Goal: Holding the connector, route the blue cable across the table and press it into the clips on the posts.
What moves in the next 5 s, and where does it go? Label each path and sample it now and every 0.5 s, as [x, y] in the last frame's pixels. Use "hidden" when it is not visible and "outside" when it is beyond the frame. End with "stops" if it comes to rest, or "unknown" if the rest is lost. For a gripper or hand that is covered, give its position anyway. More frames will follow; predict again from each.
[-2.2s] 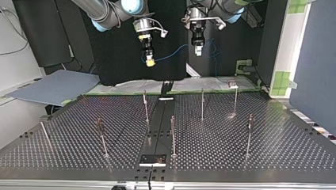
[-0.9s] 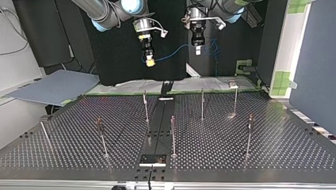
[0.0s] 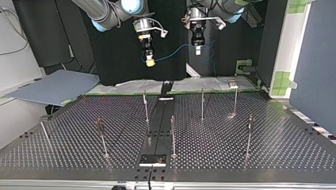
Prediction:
blue cable with connector: [187, 45] [187, 45] [187, 45] [188, 45] [188, 45] [188, 45] [189, 44] [191, 41] [195, 42] [202, 47] [208, 56]
robot's left gripper: [198, 54] [198, 54] [198, 54] [198, 54] [198, 54] [198, 54] [204, 50] [205, 48] [207, 52] [221, 63] [230, 74]
robot's right gripper: [151, 63] [151, 63] [151, 63] [151, 63] [151, 63] [151, 63] [152, 63] [153, 57] [163, 58] [171, 69] [174, 79]

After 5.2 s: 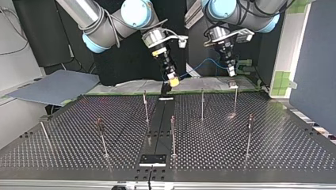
blue cable with connector: [210, 60] [218, 64] [229, 71] [230, 83] [230, 95] [231, 107] [230, 112] [229, 117] stops
robot's left gripper: [233, 75] [245, 82] [262, 90] [261, 99] [269, 114] [271, 122] [274, 126] [270, 130] [273, 132] [275, 125] [266, 115]
robot's right gripper: [175, 81] [181, 86] [185, 93] [186, 103] [189, 111] [191, 123] [191, 138] [187, 134] [188, 134] [192, 127] [191, 125]

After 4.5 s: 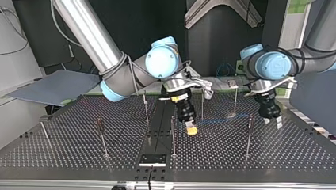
blue cable with connector: [230, 117] [228, 117] [228, 118] [227, 118] [226, 118] [223, 119] [221, 121] [220, 122] [220, 118] [222, 106] [227, 96]
robot's left gripper: [275, 125] [266, 115] [260, 110] [253, 113] [245, 118] [239, 123] [234, 129] [234, 131] [237, 126] [230, 110] [225, 96]
robot's right gripper: [192, 127] [191, 125] [191, 124] [191, 124] [191, 124] [191, 124] [189, 125] [189, 125] [188, 124] [187, 113] [184, 101]

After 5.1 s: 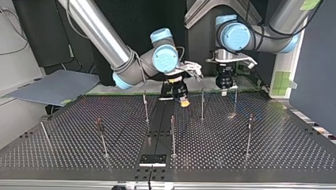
blue cable with connector: [228, 95] [225, 92] [223, 93] [222, 95] [220, 97] [218, 101] [217, 102] [217, 101] [216, 98] [215, 97] [214, 97]
robot's left gripper: [224, 95] [217, 87] [216, 90] [216, 94] [217, 101] [220, 110] [220, 114] [221, 109] [218, 102] [210, 92] [198, 84]
robot's right gripper: [185, 100] [183, 92] [181, 91] [178, 92] [174, 95] [168, 100] [165, 104] stops

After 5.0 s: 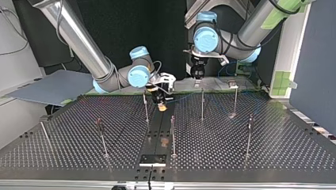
blue cable with connector: [214, 97] [213, 97] [213, 98] [213, 98] [213, 99] [213, 99] [212, 99] [211, 100] [210, 100] [208, 103] [205, 106]
robot's left gripper: [196, 84] [192, 90] [192, 97] [189, 103] [188, 107] [189, 107] [190, 105] [191, 107] [193, 112] [197, 118] [199, 127]
robot's right gripper: [163, 105] [162, 106] [161, 106] [161, 106] [160, 106] [161, 106] [160, 107] [156, 110] [151, 108] [145, 112] [133, 117]

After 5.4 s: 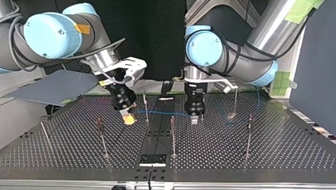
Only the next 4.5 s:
blue cable with connector: [204, 108] [204, 110] [205, 112] [202, 117] [198, 124] [196, 126] [194, 124] [192, 115] [190, 111] [187, 106]
robot's left gripper: [195, 123] [197, 126] [196, 128] [198, 134] [195, 139] [196, 147] [194, 140] [190, 125] [185, 114] [170, 113]
robot's right gripper: [133, 115] [141, 110] [138, 113] [134, 118] [126, 129] [123, 134] [123, 134] [123, 134] [123, 134] [120, 134]

